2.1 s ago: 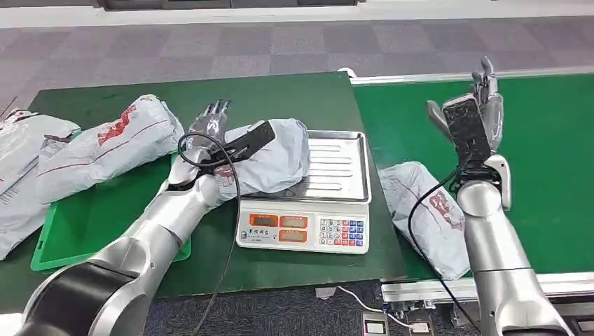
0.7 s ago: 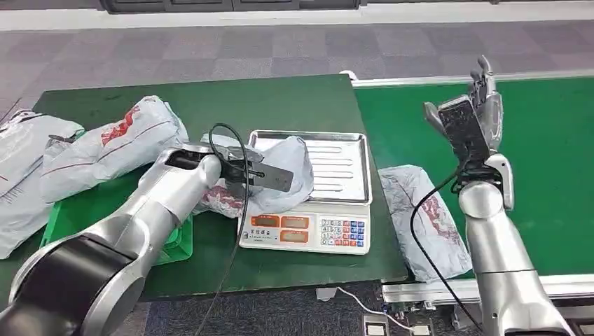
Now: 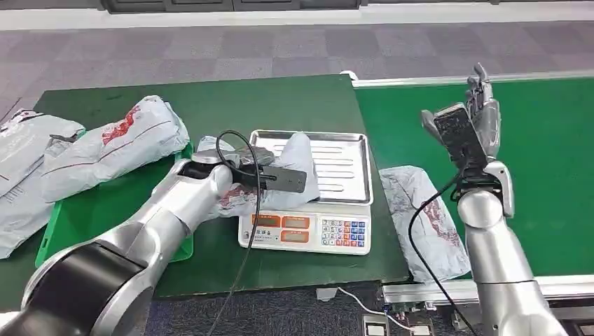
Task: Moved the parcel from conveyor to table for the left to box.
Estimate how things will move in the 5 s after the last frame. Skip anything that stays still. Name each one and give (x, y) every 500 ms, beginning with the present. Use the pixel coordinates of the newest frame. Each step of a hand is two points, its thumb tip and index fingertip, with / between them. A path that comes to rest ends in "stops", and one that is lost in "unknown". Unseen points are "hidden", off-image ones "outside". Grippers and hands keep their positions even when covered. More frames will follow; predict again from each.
grey plastic parcel with red print: (256, 175) (269, 108) (260, 75) (235, 109) (217, 139) stops
long grey parcel with red logo and stripe: (117, 149) (115, 149) (113, 149) (104, 152) (96, 156) stops
left robot hand: (264, 178)/(274, 157) (271, 116)/(278, 88) (256, 67)/(255, 28) (176, 88)/(164, 50) (92, 120)/(73, 84) (38, 133)/(16, 94) (64, 126)/(38, 81) (230, 129)/(198, 91) (259, 131)/(237, 97) (280, 141)/(252, 96) (284, 143)/(254, 97)
right robot hand: (425, 112)/(478, 64) (426, 119)/(481, 69) (428, 118)/(486, 67) (433, 116)/(490, 69) (439, 120)/(493, 76) (451, 133)/(503, 90) (451, 143)/(497, 105) (423, 162)/(459, 133) (388, 180)/(418, 155) (384, 210)/(403, 180) (400, 234)/(412, 199)

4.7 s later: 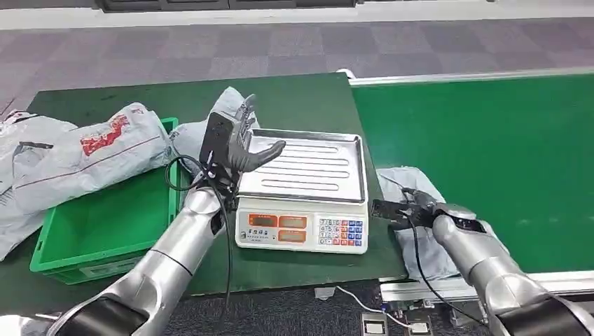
grey plastic parcel with red print: (215, 140) (218, 141) (219, 141) (219, 141) (196, 104) hidden hidden hidden hidden hidden hidden
grey plastic parcel with red print: (421, 223) (423, 225) (423, 228) (425, 241) (428, 256) (430, 234) (428, 217) (425, 220) (421, 222) stops
long grey parcel with red logo and stripe: (95, 156) (98, 157) (100, 156) (100, 156) (100, 156) (111, 154) (128, 153) (146, 152) (164, 151) stops
green plastic crate: (115, 202) (119, 201) (119, 201) (120, 201) (120, 201) (126, 199) (139, 198) (153, 197) (167, 197) stops
right robot hand: (390, 223)/(404, 190) (407, 241)/(418, 205) (411, 244)/(416, 210) (419, 246)/(424, 220) (428, 252)/(433, 229) (424, 218)/(428, 197) (422, 208)/(427, 186) (428, 232)/(434, 207) (435, 257)/(441, 228) (439, 266)/(443, 237) (440, 267)/(444, 238)
human hand: outside outside outside (139, 118)/(148, 116) (134, 76)/(137, 82) (125, 168)/(133, 183) outside outside outside outside outside

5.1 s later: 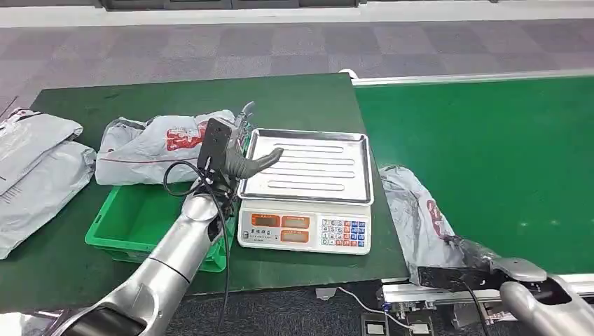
grey plastic parcel with red print: (420, 226) (420, 226) (402, 223) (404, 217) (414, 185) (421, 150) (434, 98) (396, 49) (310, 112) (284, 141) (276, 156)
long grey parcel with red logo and stripe: (167, 151) (167, 151) (155, 156) (158, 155) (161, 153) stops
green plastic crate: (170, 197) (170, 197) (158, 200) (160, 200) (164, 197) stops
left robot hand: (282, 149)/(253, 102) (282, 149)/(253, 102) (295, 148)/(263, 99) (296, 149)/(264, 100) (271, 156)/(238, 111) (269, 156)/(236, 110) (278, 150)/(245, 103) (296, 145)/(263, 98) (299, 146)/(268, 98) (295, 152)/(265, 104) (291, 158)/(262, 110)
right robot hand: (440, 267)/(444, 238) (440, 267)/(444, 239) (413, 250)/(418, 231) (414, 236)/(420, 219) (430, 181)/(436, 165) (447, 147)/(452, 130) (477, 98)/(484, 79) (438, 34)/(447, 17) (330, 92)/(336, 74) (297, 129)/(302, 104) (285, 153)/(292, 119)

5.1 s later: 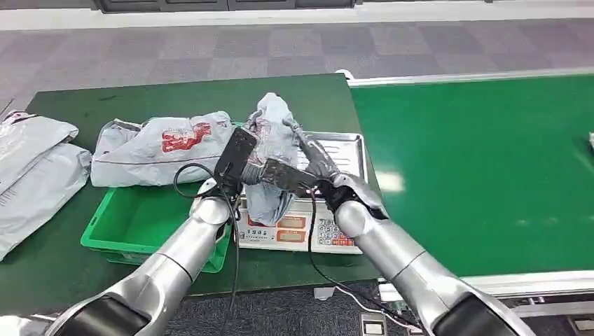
grey plastic parcel with red print: (274, 159) (281, 160) (308, 158) (311, 162) (307, 160) (291, 144) (266, 113) (242, 82) (205, 86) (118, 141) (68, 179)
grey plastic parcel with red print: (592, 141) (590, 149) (590, 156) (590, 163) (590, 169) (590, 174) (588, 178) (587, 182) (584, 186) (579, 188) (574, 189)
left robot hand: (290, 160)/(261, 111) (296, 156)/(273, 106) (315, 163)/(297, 108) (333, 208)/(349, 189) (329, 214)/(342, 196) (318, 184)/(326, 168) (301, 135)/(309, 117) (285, 86)/(293, 66) (246, 67)/(249, 42) (146, 112)/(144, 88) (87, 154)/(83, 130)
right robot hand: (283, 158)/(290, 122) (295, 137)/(318, 75) (336, 106)/(381, 43) (374, 97)/(423, 39) (376, 101)/(424, 41) (376, 100)/(423, 38) (377, 96)/(425, 35) (379, 92)/(428, 31) (382, 92)/(431, 34) (402, 117)/(446, 64) (414, 136)/(456, 83)

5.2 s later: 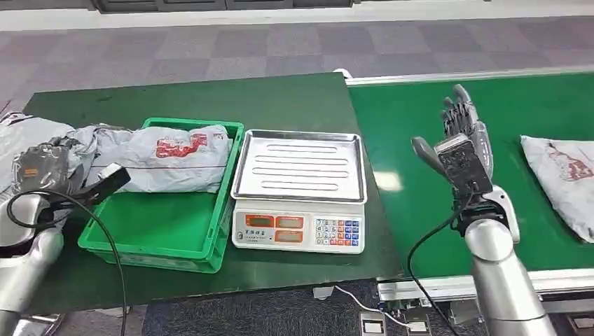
grey plastic parcel with red print: (572, 189) (566, 190) (562, 191) (557, 193) (550, 193) (544, 193) (539, 194) (533, 195) (528, 195) (523, 196) (518, 196)
left robot hand: (79, 167)/(74, 141) (105, 137)/(87, 93) (216, 150)/(198, 88) (289, 151)/(274, 96) (314, 161)/(293, 114) (323, 172)/(301, 128) (314, 172)/(291, 129) (298, 175)/(273, 134) (288, 180)/(263, 139) stops
right robot hand: (416, 140)/(459, 86) (419, 138)/(463, 80) (418, 124)/(461, 70) (407, 129)/(447, 84) (412, 139)/(451, 98) (421, 160)/(459, 133) (421, 166)/(460, 141) (416, 166)/(455, 141) (414, 164)/(453, 140) (418, 168)/(458, 142) (443, 179)/(485, 148)

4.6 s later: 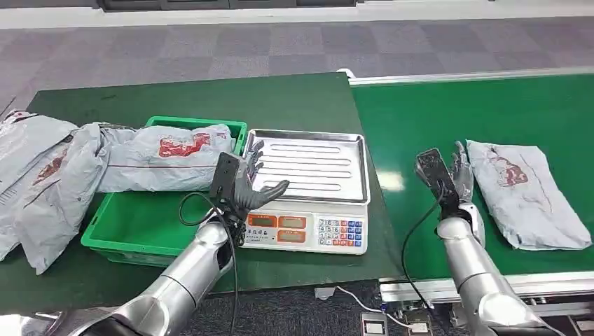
grey plastic parcel with red print: (522, 196) (517, 196) (509, 196) (501, 197) (495, 197) (488, 197) (481, 198) (474, 198) (468, 198) (462, 184) (456, 148)
left robot hand: (288, 182)/(263, 142) (290, 183)/(264, 142) (288, 177)/(262, 136) (290, 169)/(263, 126) (291, 164)/(261, 120) (289, 167)/(259, 123) (287, 170)/(257, 127) (283, 170)/(253, 128) (278, 169)/(247, 129) (275, 167)/(243, 128) (274, 166)/(241, 125)
right robot hand: (420, 169)/(459, 142) (449, 181)/(492, 149) (459, 197)/(510, 162) (459, 210)/(503, 178) (461, 220)/(510, 186) (459, 219)/(496, 190) (457, 218)/(482, 194) (456, 218)/(475, 197) (455, 217)/(472, 198) (456, 199)/(473, 182) (458, 157)/(478, 140)

